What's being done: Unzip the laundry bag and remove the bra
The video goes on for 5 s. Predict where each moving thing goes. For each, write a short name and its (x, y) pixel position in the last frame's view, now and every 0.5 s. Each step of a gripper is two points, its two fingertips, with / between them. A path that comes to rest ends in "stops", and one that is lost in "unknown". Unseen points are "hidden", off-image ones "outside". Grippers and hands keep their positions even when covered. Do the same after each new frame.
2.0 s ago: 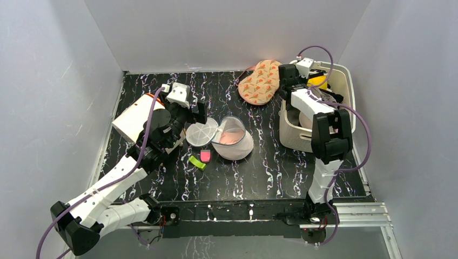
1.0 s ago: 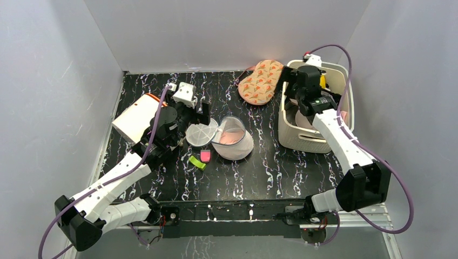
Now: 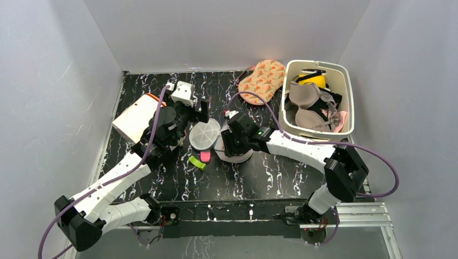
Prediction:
white mesh laundry bag: (223, 140) (223, 138) (223, 136) (224, 136) (228, 138) (228, 138) (228, 139) (229, 139) (231, 140) (232, 142) (235, 139)
pink bra: (232, 143) (232, 142) (233, 141) (234, 141) (240, 138) (240, 140) (240, 141) (242, 141) (244, 142) (243, 140) (245, 136)
robot's left gripper: (185, 94)/(208, 101) (187, 95)/(210, 102) (184, 94)/(208, 100) (185, 94)/(208, 100) (187, 95)/(210, 100) (186, 94)/(209, 100) (185, 94)/(209, 100) (185, 94)/(208, 100) (185, 94)/(208, 100) (186, 94)/(209, 100) (195, 96)/(216, 103)
robot's right gripper: (226, 154)/(233, 151) (231, 146)/(240, 142) (230, 139)/(237, 137) (225, 148)/(239, 142) (244, 140)/(260, 135) (228, 134)/(239, 131) (236, 136)/(243, 134) (242, 142)/(252, 140) (247, 137)/(247, 137) (243, 128)/(243, 128) (249, 128)/(249, 128)

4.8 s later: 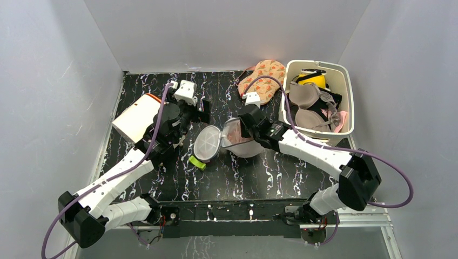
white mesh laundry bag: (230, 140) (242, 139) (247, 137) (234, 136) stops
pink bra: (240, 137) (252, 136) (259, 129) (243, 125) (242, 115) (254, 104) (293, 96) (306, 103) (316, 97) (318, 100) (317, 104)
robot's left gripper: (188, 96)/(211, 102) (205, 98)/(225, 107) (208, 101)/(227, 110) (205, 98)/(225, 107) (203, 97)/(223, 106) (204, 97)/(224, 107) (209, 99)/(228, 110) stops
robot's right gripper: (243, 127)/(243, 127) (249, 123)/(249, 123) (247, 111)/(247, 111) (245, 100)/(245, 100) (240, 94)/(240, 94) (245, 86)/(245, 86) (281, 57)/(281, 57) (324, 50)/(325, 50) (337, 44)/(337, 44) (336, 49)/(337, 49) (329, 68)/(331, 69)

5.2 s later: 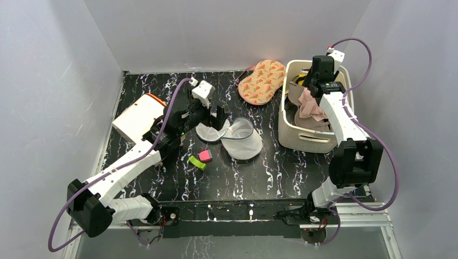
white mesh laundry bag: (232, 139) (232, 139) (232, 139) (232, 139) (232, 139) (239, 142) (246, 145) (243, 142) (232, 139) (228, 139) (232, 141)
robot's left gripper: (211, 101)/(229, 113) (201, 96)/(221, 106) (165, 93)/(190, 96) (164, 93)/(189, 95) (166, 93)/(191, 95) (169, 93)/(194, 96) (171, 94)/(196, 97) (167, 94)/(192, 97) (159, 92)/(185, 93) (164, 93)/(189, 95) (168, 93)/(192, 96)
robot's right gripper: (311, 81)/(319, 85) (268, 77)/(287, 79) (209, 121)/(226, 119) (198, 121)/(207, 122) (195, 126)/(200, 126) (203, 136)/(209, 135) (211, 141)/(215, 140) (213, 142)/(213, 142) (201, 120)/(201, 120) (204, 123)/(204, 123) (230, 126)/(230, 126)

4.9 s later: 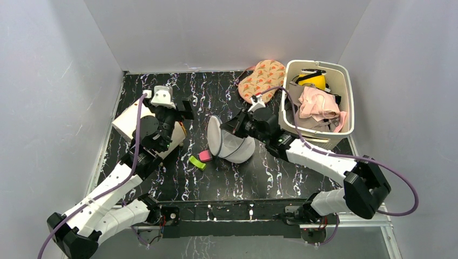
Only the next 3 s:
white mesh laundry bag: (231, 140) (235, 142) (236, 146) stops
robot's left gripper: (166, 93)/(191, 95) (170, 93)/(194, 96) (173, 94)/(197, 98) (176, 95)/(200, 99) (178, 95)/(201, 99) (181, 92)/(205, 98) (162, 55)/(190, 58)
robot's right gripper: (221, 126)/(221, 126) (239, 132)/(239, 132) (249, 140)/(249, 140) (253, 145)/(254, 146) (239, 123)/(255, 124) (252, 91)/(274, 88) (305, 73)/(332, 74)

